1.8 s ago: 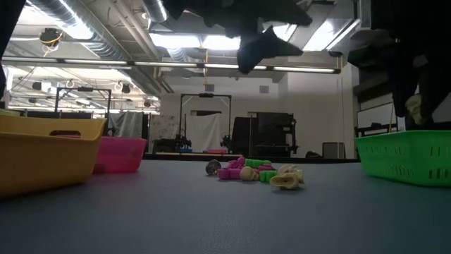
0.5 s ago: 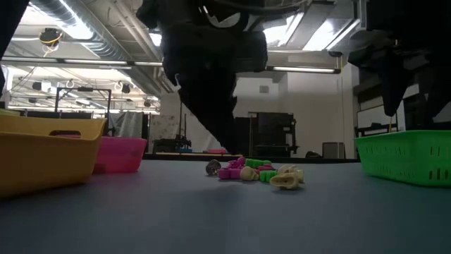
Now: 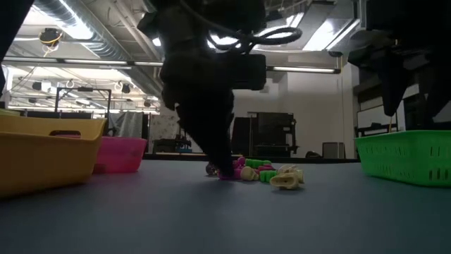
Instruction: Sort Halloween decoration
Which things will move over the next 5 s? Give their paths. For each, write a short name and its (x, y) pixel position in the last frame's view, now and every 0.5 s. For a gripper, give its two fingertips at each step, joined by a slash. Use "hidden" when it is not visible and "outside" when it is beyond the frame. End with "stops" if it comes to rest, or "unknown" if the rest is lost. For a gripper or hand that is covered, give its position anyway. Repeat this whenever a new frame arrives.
purple toy teeth: (230, 174) (230, 174) (233, 174) (234, 158) hidden hidden hidden hidden hidden hidden hidden
robot's left gripper: (229, 170)/(227, 174) (226, 179)/(225, 182) (225, 180)/(225, 181) (224, 174)/(224, 174) (184, 104)/(183, 101) outside outside outside outside outside outside
robot's right gripper: (427, 117)/(389, 116) (427, 117)/(389, 116) (427, 117)/(389, 116) (427, 117)/(389, 116) (426, 117)/(388, 116) (423, 115)/(386, 115) (338, 79)/(318, 77) (267, 78)/(267, 82) (259, 142)/(261, 138) (252, 167)/(255, 162) (257, 172)/(258, 169)

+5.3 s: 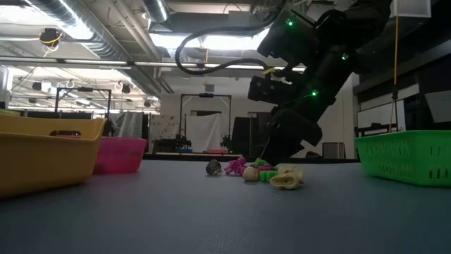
pink toy teeth: (266, 167) (242, 123) (218, 79) (189, 6) hidden hidden hidden hidden hidden (127, 7) hidden
robot's left gripper: outside outside (119, 7)/outside (187, 4)/(183, 1) (191, 4)/(187, 3) (190, 4)/(188, 4) (189, 4)/(188, 4) (189, 4)/(188, 4) (187, 4)/(186, 3) outside outside
robot's right gripper: (258, 172)/(258, 172) (257, 168)/(257, 167) (226, 98)/(226, 99) (195, 13)/(195, 15) (192, 4)/(191, 7) (189, 0)/(189, 3) (189, 3)/(189, 6) outside/(188, 8) outside/(191, 22) (230, 60)/(229, 76) (233, 81)/(233, 89)

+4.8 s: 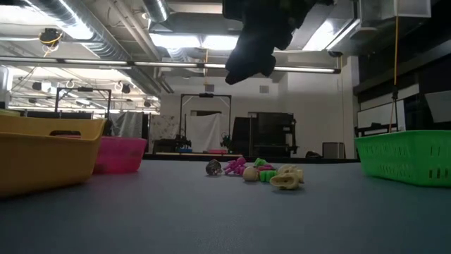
green toy teeth: (261, 164) (261, 164) (261, 164) (262, 164) (262, 164) (262, 165) (257, 151) (200, 116) (123, 91) (110, 113) hidden
robot's left gripper: outside outside outside outside outside outside outside outside outside outside (26, 39)/(8, 21)
robot's right gripper: (228, 71)/(228, 83) (249, 113)/(248, 117) (257, 153)/(254, 153) (257, 167)/(254, 165) (258, 172)/(254, 169) (257, 172)/(257, 172) (249, 154)/(249, 154) (187, 109)/(187, 109) (112, 76)/(112, 76) (105, 84)/(112, 85) (143, 85)/(147, 86)

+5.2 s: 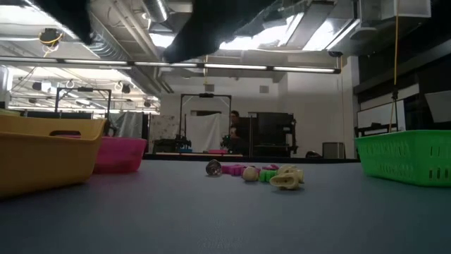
silver skull ring: (214, 167) (214, 167) (214, 167) (214, 167) (214, 167) (214, 162) (214, 158) (126, 116) (16, 65) hidden hidden
robot's left gripper: (92, 47)/(88, 35) (173, 67)/(179, 60) (212, 100)/(220, 97) (212, 151)/(220, 151) (213, 168)/(221, 170) (213, 172)/(217, 173) (214, 168)/(216, 168) (166, 86)/(166, 80) (8, 71)/outside (20, 81)/outside (27, 82)/outside
robot's right gripper: (165, 59)/(167, 63) (270, 18)/(261, 26) (324, 43)/(316, 49) (335, 76)/(325, 80) (336, 79)/(326, 82) (336, 79)/(326, 82) (336, 79)/(326, 82) (328, 70)/(319, 75) (307, 65)/(300, 71) (278, 112)/(273, 111) (274, 161)/(266, 157)

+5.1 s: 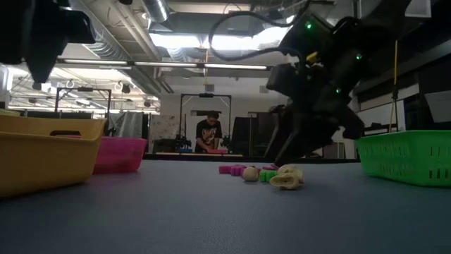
robot's left gripper: (37, 84)/(7, 62) (41, 83)/(13, 60) (42, 82)/(13, 59) (42, 82)/(13, 59) (47, 82)/(20, 60) (180, 49)/(171, 43) (218, 29)/(213, 28) (229, 25)/(225, 24) (235, 15)/(233, 12) outside outside
robot's right gripper: (275, 165)/(266, 161) (271, 173)/(262, 167) (271, 182)/(262, 175) (271, 183)/(267, 180) (269, 175)/(266, 173) (230, 113)/(228, 117) (220, 33)/(216, 44) (218, 16)/(214, 28) (218, 17)/(215, 29) outside outside

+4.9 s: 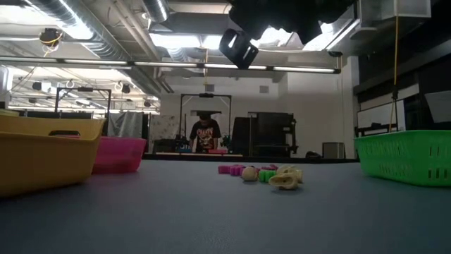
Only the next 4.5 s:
robot's left gripper: outside outside outside outside (187, 55)/(185, 54) (62, 87)/(59, 88) (37, 107)/(33, 109) (40, 109)/(27, 118) (46, 116)/(31, 126) (47, 118)/(32, 128)
robot's right gripper: outside outside outside outside/(214, 14) (229, 61)/(225, 84) (231, 96)/(231, 111) (231, 96)/(231, 111) (232, 97)/(229, 110) (230, 141)/(228, 146) (224, 169)/(222, 168)

